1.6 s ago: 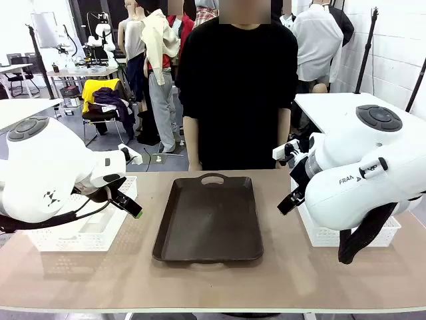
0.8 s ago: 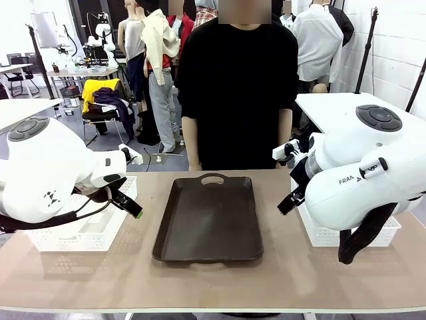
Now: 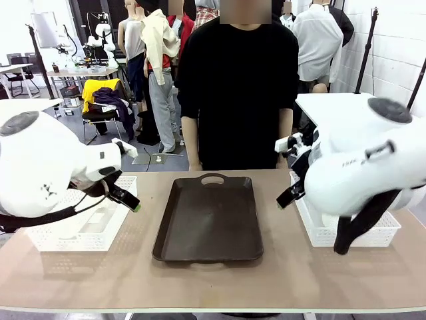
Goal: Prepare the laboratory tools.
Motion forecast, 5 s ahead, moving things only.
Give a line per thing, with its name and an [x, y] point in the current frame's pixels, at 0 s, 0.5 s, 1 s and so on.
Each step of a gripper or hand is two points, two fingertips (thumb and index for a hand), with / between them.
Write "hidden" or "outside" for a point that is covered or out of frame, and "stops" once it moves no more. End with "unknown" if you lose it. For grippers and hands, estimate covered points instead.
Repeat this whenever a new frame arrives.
hand on the right: [276, 171]/[281, 179] [276, 171]/[281, 179] [276, 171]/[280, 179] [276, 171]/[280, 179] [295, 167]/[302, 168] [316, 124]/[329, 119] [313, 133]/[327, 140] [310, 141]/[326, 162] [305, 140]/[322, 160] stops
robot's left gripper: [139, 211]/[118, 199] [111, 184]/[93, 183] [78, 181]/[69, 186] [73, 180]/[66, 187] stops
robot's right gripper: [303, 193]/[281, 208] [337, 169]/[314, 174] [356, 170]/[337, 167] [358, 175]/[339, 172] [362, 175]/[343, 171] [361, 175]/[342, 171] [362, 175]/[342, 171] [362, 175]/[342, 171] [362, 175]/[342, 171] [372, 170]/[349, 166] [365, 175]/[336, 176]

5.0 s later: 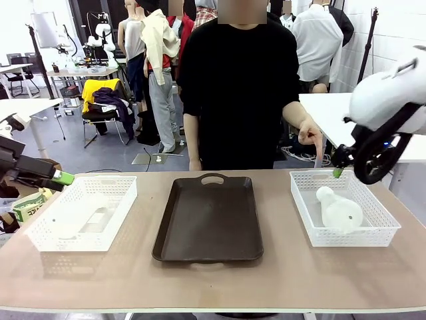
hand on the right: [302, 140]/[319, 160] [292, 150]/[306, 166] [283, 161]/[292, 172] [276, 169]/[281, 177] stops
robot's right gripper: [365, 175]/[336, 176] [352, 178]/[324, 182] [345, 192]/[318, 194] [341, 196]/[315, 198] [338, 198]/[316, 199] [336, 199]/[322, 200] stops

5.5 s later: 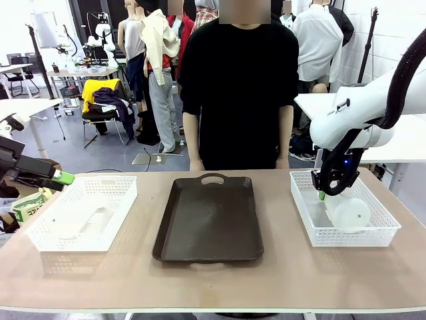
translucent white conical flask: [345, 210] [348, 201] [354, 184] [356, 171] [353, 168] [350, 169] [346, 167] [319, 154] [257, 135] [224, 158] [222, 168]
hand on the left: [204, 173]/[198, 181] [208, 170]/[202, 177] [210, 156]/[204, 162] [207, 137]/[201, 136] [209, 141]/[200, 146] [216, 155]/[202, 173] [213, 153]/[198, 170] [209, 153]/[194, 169] [207, 150]/[193, 165] [211, 141]/[199, 147] [214, 134]/[199, 122]
hand on the right: [276, 169]/[282, 177] [277, 169]/[283, 177] [280, 169]/[285, 177] [283, 169]/[289, 177] [284, 169]/[290, 177] [283, 169]/[288, 177] [280, 169]/[285, 177] [277, 169]/[282, 177] [277, 169]/[282, 177] [280, 169]/[285, 177] [285, 169]/[290, 177]
robot's right gripper: [336, 198]/[322, 199] [337, 191]/[322, 192] [344, 170]/[328, 171] [343, 151]/[328, 151] [336, 151]/[322, 150] [335, 150]/[321, 150] [335, 150]/[321, 150] [305, 132]/[292, 134] [234, 109]/[226, 113] [205, 140]/[205, 148] [203, 149]/[203, 156]

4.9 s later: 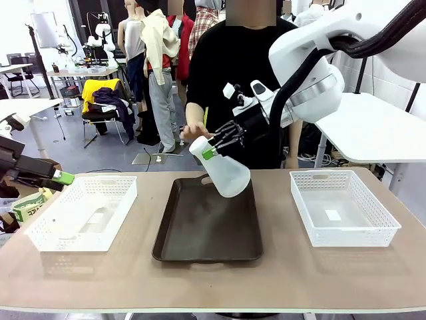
hand on the left: [213, 136]/[200, 125] [217, 128]/[198, 111] [217, 125]/[196, 106] [214, 126]/[194, 107] [211, 126]/[192, 106] [210, 129]/[191, 109] [194, 139]/[194, 122] [198, 139]/[176, 148] [198, 140]/[178, 149] [202, 143]/[198, 165] [202, 143]/[188, 167]

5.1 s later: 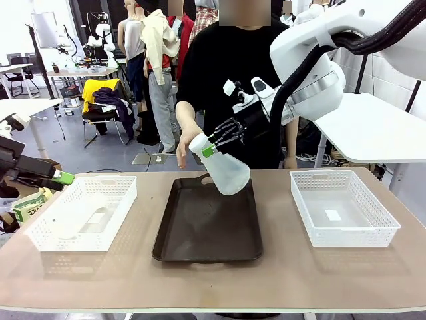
translucent white conical flask: [222, 167] [222, 167] [222, 152] [222, 137] [221, 126] [210, 139] [198, 156] [196, 164] [200, 168] [203, 175] [199, 177]
hand on the left: [202, 143]/[184, 167] [202, 139]/[200, 162] [201, 149]/[198, 167] [201, 160]/[197, 172] [200, 168]/[196, 177] [199, 169]/[194, 177] [197, 171]/[192, 180] [197, 173]/[192, 181] [199, 173]/[193, 181] stops
hand on the right: [283, 169]/[288, 177] [277, 169]/[282, 177] stops
robot's right gripper: [203, 147]/[203, 154] [203, 147]/[203, 154] [202, 147]/[204, 155] [211, 117]/[215, 128] [231, 96]/[236, 109] [220, 111]/[225, 119] [198, 134]/[202, 142] [196, 138]/[200, 145] [200, 142]/[204, 149] [202, 152]/[204, 158] [196, 155]/[197, 161]

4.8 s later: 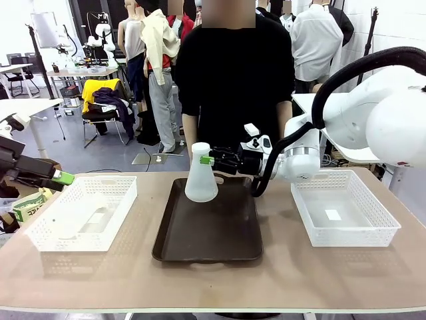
robot's right gripper: [199, 153]/[200, 160] [193, 157]/[193, 163] [191, 158]/[190, 164] [192, 158]/[191, 164] [196, 157]/[195, 166] [200, 155]/[197, 165] [200, 155]/[198, 165] [200, 155]/[198, 165] [200, 155]/[198, 165] [224, 150]/[222, 163] [280, 151]/[274, 166]

